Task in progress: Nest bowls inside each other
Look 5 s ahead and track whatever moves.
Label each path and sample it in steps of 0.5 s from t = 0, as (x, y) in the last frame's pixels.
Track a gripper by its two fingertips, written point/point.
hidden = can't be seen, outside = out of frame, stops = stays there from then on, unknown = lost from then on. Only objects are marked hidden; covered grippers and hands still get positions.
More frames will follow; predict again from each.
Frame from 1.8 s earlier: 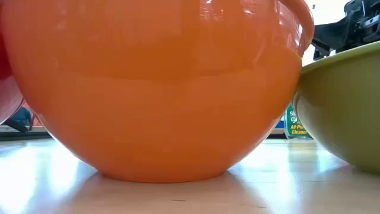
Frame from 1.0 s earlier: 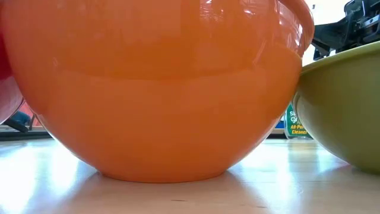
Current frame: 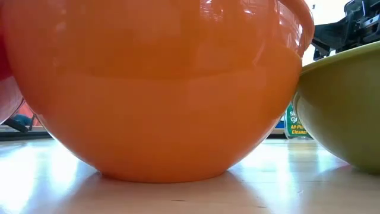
orange bowl: (157, 80) (157, 80) (157, 80) (157, 80) (157, 80) (157, 80) (157, 80) (157, 80) (163, 84) (169, 82) (163, 52)
olive green bowl: (347, 104) (347, 104) (347, 104) (347, 104) (347, 104) (347, 104) (347, 104) (347, 104) (350, 101) (354, 97) (354, 97)
robot's left gripper: (100, 42)/(99, 42) outside outside outside outside outside outside outside outside outside outside
robot's right gripper: (299, 31)/(298, 32) (296, 25)/(296, 26) outside outside outside (200, 21)/(200, 24) (201, 11)/(201, 32) (201, 78)/(204, 88) (207, 106)/(208, 107) (198, 108)/(198, 108) (187, 66)/(187, 67)

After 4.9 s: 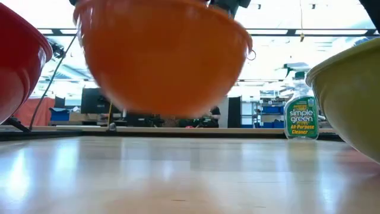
large red bowl: (15, 64) (15, 64) (15, 64) (15, 64) (23, 67) (34, 70) (43, 73) (47, 74) (50, 76) stops
robot's right gripper: (190, 78)/(190, 78) outside outside outside outside (40, 48)/(42, 49) (54, 61)/(55, 63) (46, 51)/(57, 63) (82, 30)/(92, 45) (210, 12)/(203, 24) (342, 63)/(312, 74)

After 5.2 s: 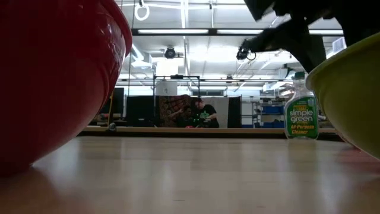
large red bowl: (52, 77) (52, 77) (52, 77) (52, 77) (52, 77) (52, 77) (52, 77) (52, 77) (57, 78) (63, 79) (64, 80)
olive green bowl: (354, 95) (353, 89) (360, 88) (365, 87) hidden hidden hidden hidden hidden hidden hidden
robot's right gripper: (359, 83)/(327, 91) (356, 100)/(333, 103) (375, 80)/(350, 86) (358, 103)/(338, 106) (318, 90)/(317, 91) (238, 22)/(237, 24) outside outside (79, 36)/(81, 38) (82, 35)/(87, 44) (114, 2)/(120, 17)

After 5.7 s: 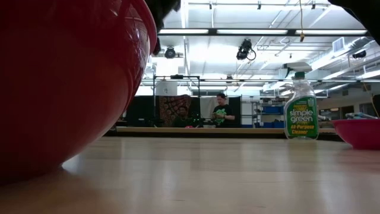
robot's right gripper: (96, 51)/(103, 59) (144, 37)/(148, 45) (281, 48)/(275, 55) outside outside outside outside outside (112, 17)/(113, 18) (84, 56)/(86, 60) (129, 32)/(136, 48)

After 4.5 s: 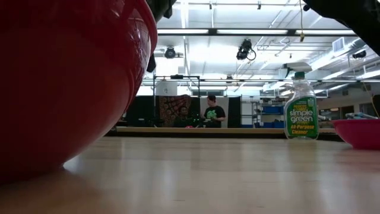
large red bowl: (66, 80) (67, 80) (67, 80) (67, 80) (67, 80) (67, 80) (67, 80) (67, 80) (67, 80) (70, 81) (76, 83)
small pink bowl: (364, 133) (364, 133) (364, 133) (364, 133) (364, 133) (362, 133) (273, 70) hidden hidden hidden hidden
robot's right gripper: (84, 56)/(86, 60) (129, 32)/(136, 48) (242, 71)/(239, 78) (367, 95)/(368, 96) (367, 123)/(370, 122) (363, 138)/(363, 138) (268, 64)/(268, 64) outside outside (57, 67)/(54, 67) outside

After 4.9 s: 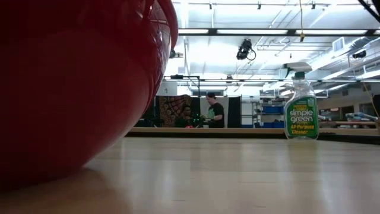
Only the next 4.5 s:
robot's left gripper: outside outside outside (95, 41)/(95, 28) (97, 65)/(99, 54) (98, 64)/(100, 59) (98, 60)/(99, 63) stops
robot's right gripper: outside outside (208, 22)/(209, 28) (253, 65)/(253, 71) (270, 83)/(270, 88) stops

